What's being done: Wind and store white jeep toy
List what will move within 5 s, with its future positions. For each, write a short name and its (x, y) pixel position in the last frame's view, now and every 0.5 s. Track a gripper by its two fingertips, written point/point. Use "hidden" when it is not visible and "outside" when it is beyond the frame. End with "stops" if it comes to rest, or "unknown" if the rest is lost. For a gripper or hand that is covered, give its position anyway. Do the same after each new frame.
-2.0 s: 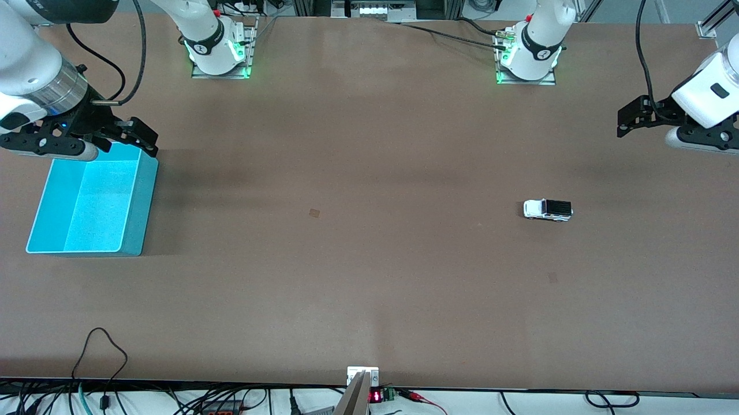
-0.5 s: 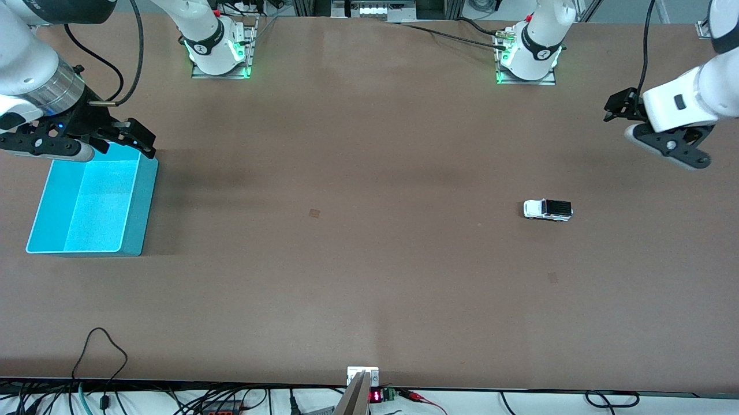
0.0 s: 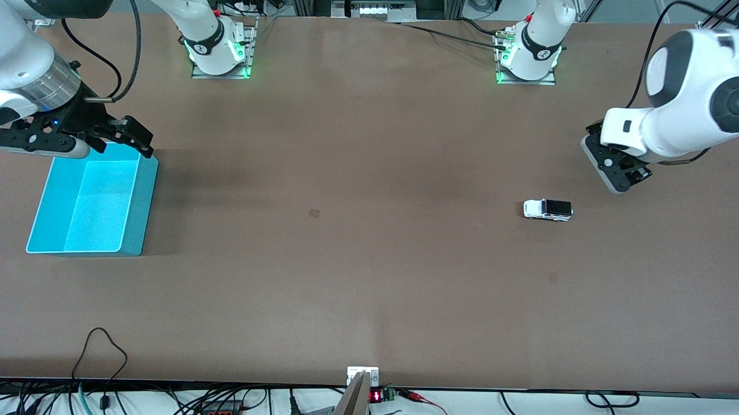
white toy jeep: (547, 210) (547, 210) (547, 210) (547, 210) (547, 210) (559, 210) (575, 210) (597, 210) (609, 212) stops
robot's left gripper: (589, 142)/(611, 173) (575, 173)/(584, 206) (561, 194)/(566, 224) (552, 194)/(556, 223) (552, 201)/(553, 218) (559, 201)/(560, 217) (581, 201)/(582, 217) (603, 203)/(603, 218) (613, 204)/(615, 220) (615, 204)/(616, 220) (613, 198)/(614, 222)
robot's right gripper: (106, 150)/(148, 154) (94, 147)/(138, 152) (104, 142)/(147, 146) (108, 140)/(151, 145) (106, 140)/(149, 144) (106, 139)/(149, 144) (106, 139)/(149, 144) (106, 138)/(149, 143) (108, 136)/(151, 141) (109, 137)/(152, 141) (113, 129)/(156, 133)

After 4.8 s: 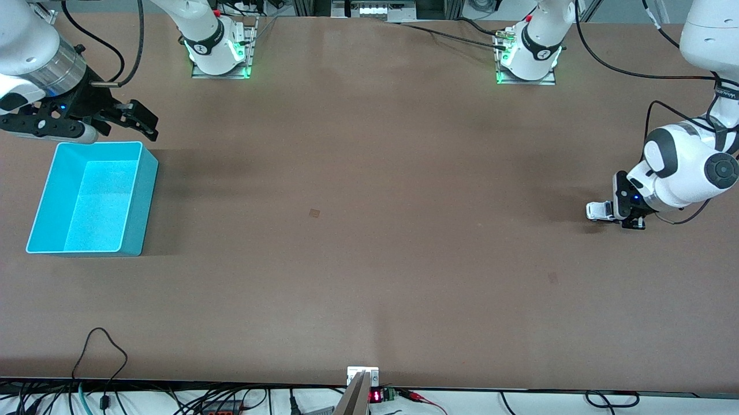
white toy jeep: (610, 212) (600, 211) (576, 209) (522, 204) (461, 198) (397, 192) (333, 187) (284, 182) (261, 180) (251, 179) (251, 179)
robot's left gripper: (615, 204)/(616, 220) (616, 193)/(617, 221) (613, 177)/(615, 209) (610, 153)/(620, 187) (600, 144)/(632, 169) (595, 154)/(641, 161) (612, 159)/(657, 160) (612, 149)/(657, 149) (612, 145)/(657, 146) (613, 141)/(658, 142) (612, 139)/(657, 140)
robot's right gripper: (110, 133)/(153, 137) (104, 130)/(148, 133) (88, 145)/(132, 147) (91, 147)/(135, 147) (88, 145)/(132, 145) (84, 142)/(128, 143) (83, 141)/(127, 141) (80, 141)/(124, 141) (83, 139)/(127, 138) (117, 140)/(157, 129) (176, 163)/(203, 136)

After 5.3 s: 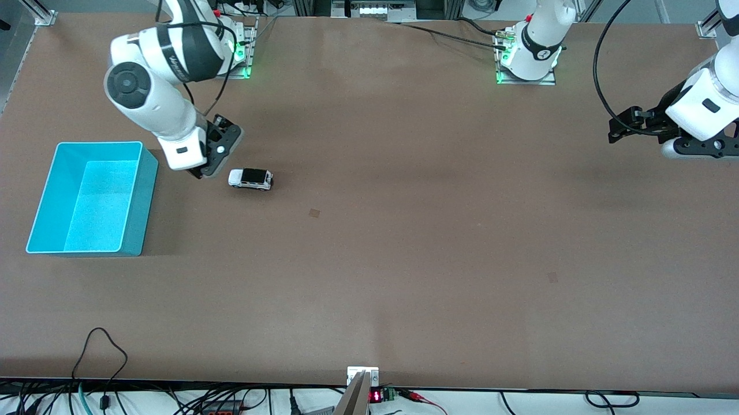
white toy jeep: (251, 179) (251, 179) (250, 178) (245, 177) (230, 179) (180, 187) (132, 191) (116, 189) (101, 187) (104, 188) (107, 188)
robot's right gripper: (211, 171)/(231, 142) (236, 183)/(250, 157) (243, 191)/(255, 166) (247, 186)/(253, 172) (226, 181)/(234, 167) (166, 190)/(180, 180) (112, 191)/(130, 186) (81, 188)/(99, 187) (91, 189)/(107, 189) (88, 188)/(112, 188) (70, 192)/(106, 189)

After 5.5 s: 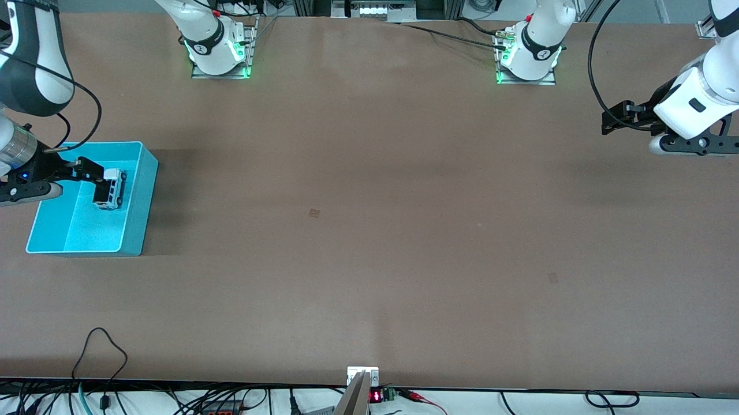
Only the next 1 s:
robot's right gripper: (64, 191)/(103, 185) (75, 175)/(117, 172) (74, 150)/(117, 147)

